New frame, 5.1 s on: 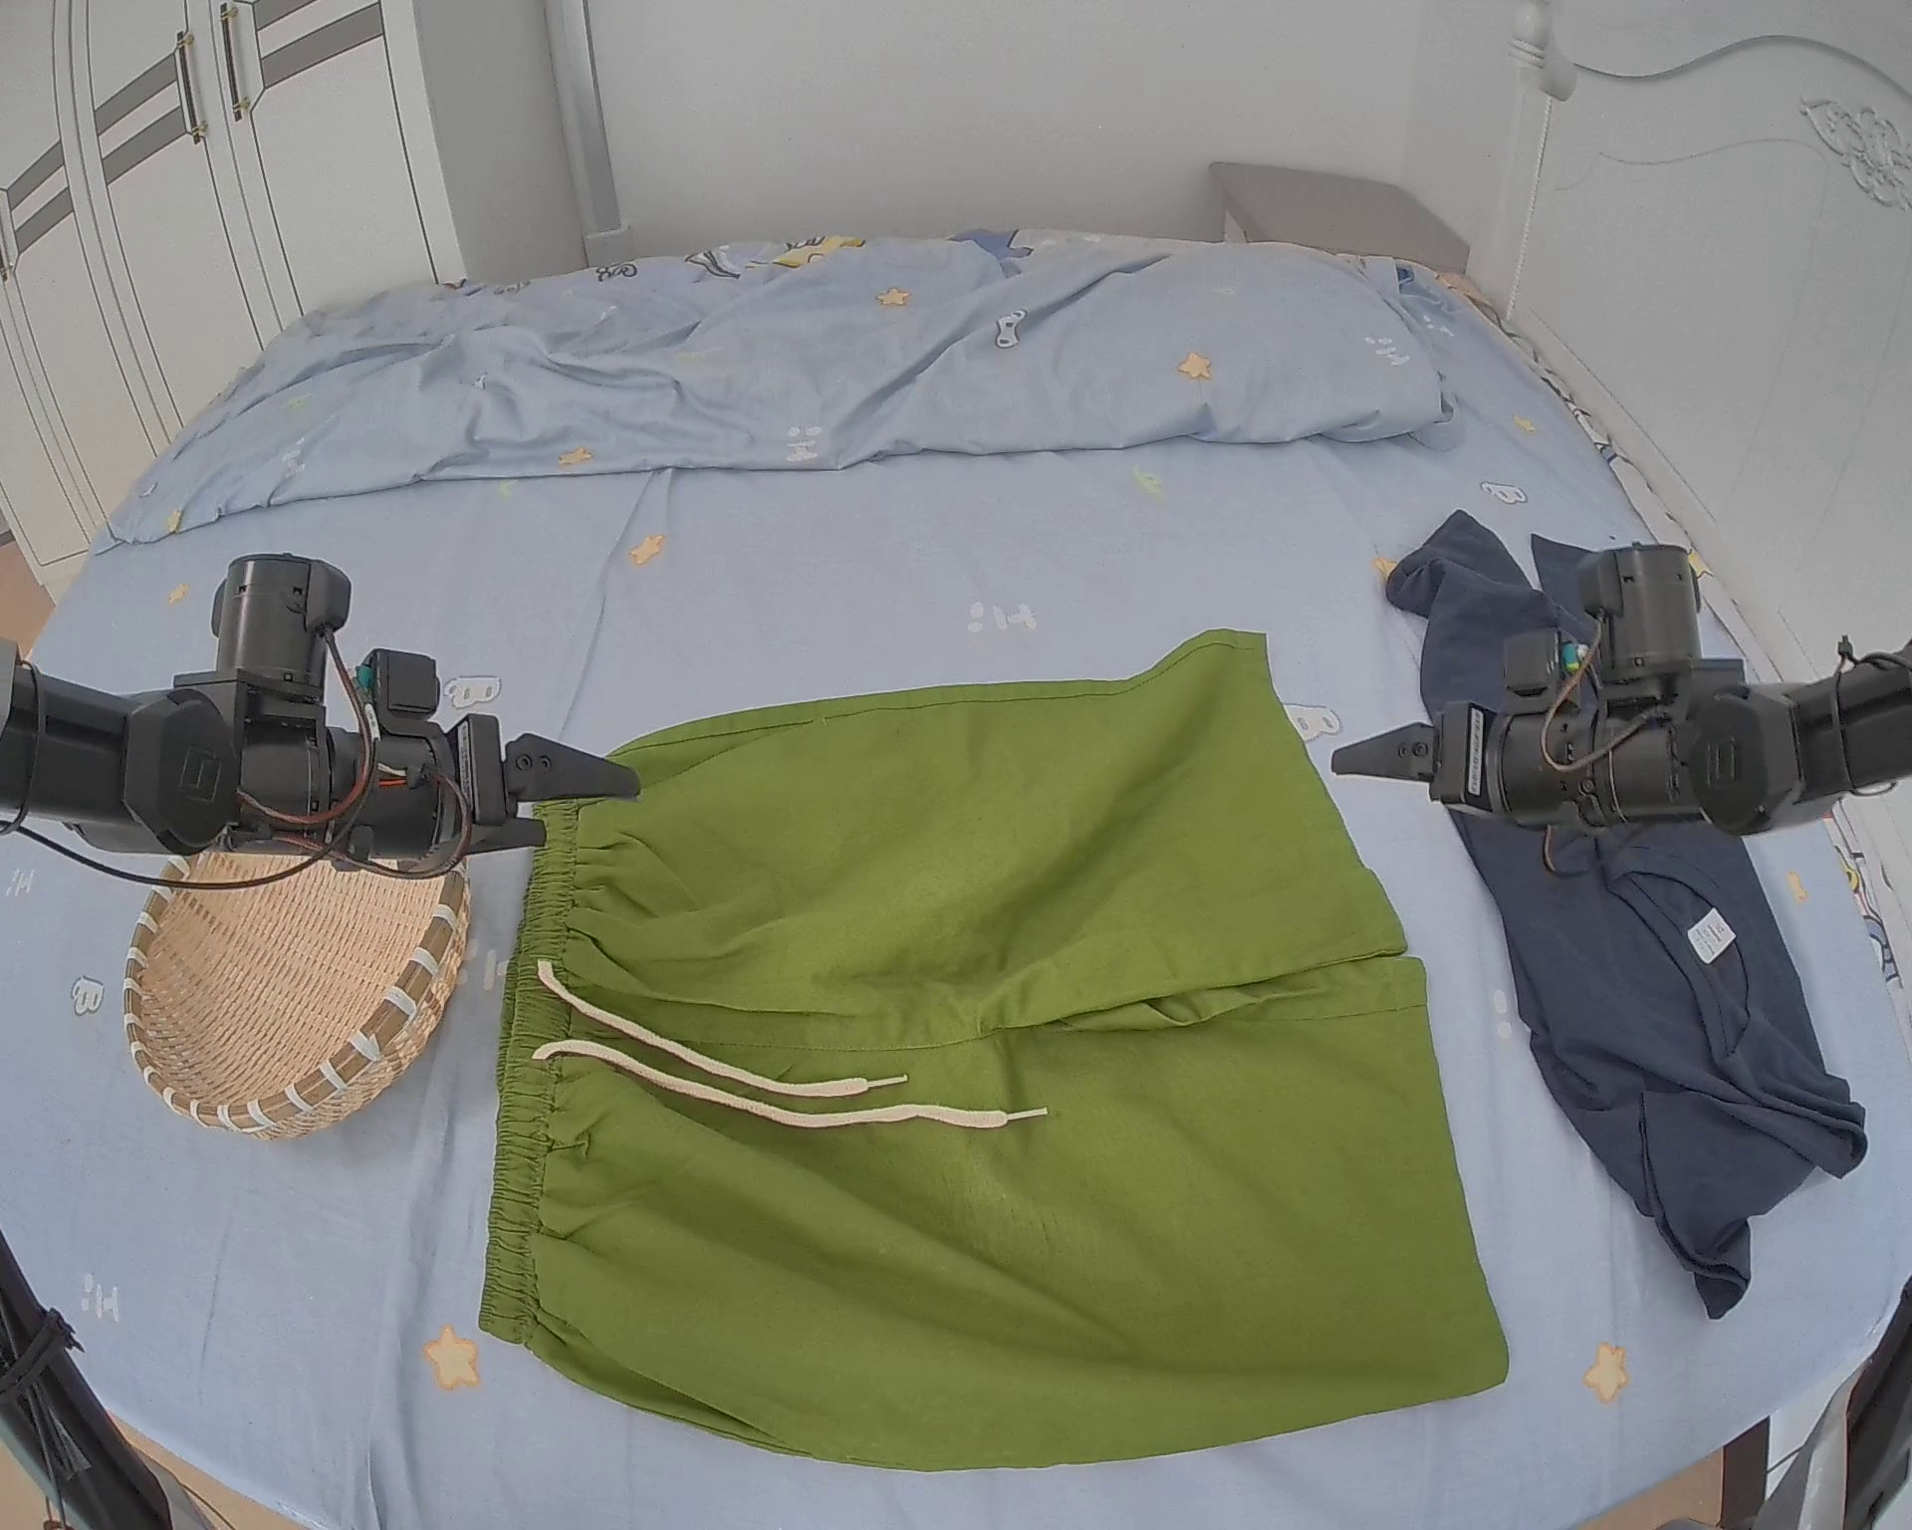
round wicker basket: (296, 953) (276, 948) (255, 943) (239, 938) stops
robot's left gripper: (535, 822)/(622, 776) (529, 910)/(631, 880) (434, 919)/(530, 880) (444, 1043)/(536, 1009) (479, 1276)/(564, 1270) (483, 1309)/(566, 1301) (515, 1292)/(590, 1285) (523, 1320)/(530, 1320) (485, 1304)/(493, 1302) stops
robot's right gripper: (1329, 766)/(1422, 789) (1377, 822)/(1461, 848) (1382, 825)/(1466, 850) (1401, 871)/(1484, 895) (1455, 1043)/(1535, 1050) (1466, 1059)/(1542, 1060) (1463, 1068)/(1539, 1068) (1463, 1125)/(1541, 1122) (1416, 1366)/(1499, 1328) (1384, 1424)/(1450, 1387) (1393, 1391)/(1418, 1377)

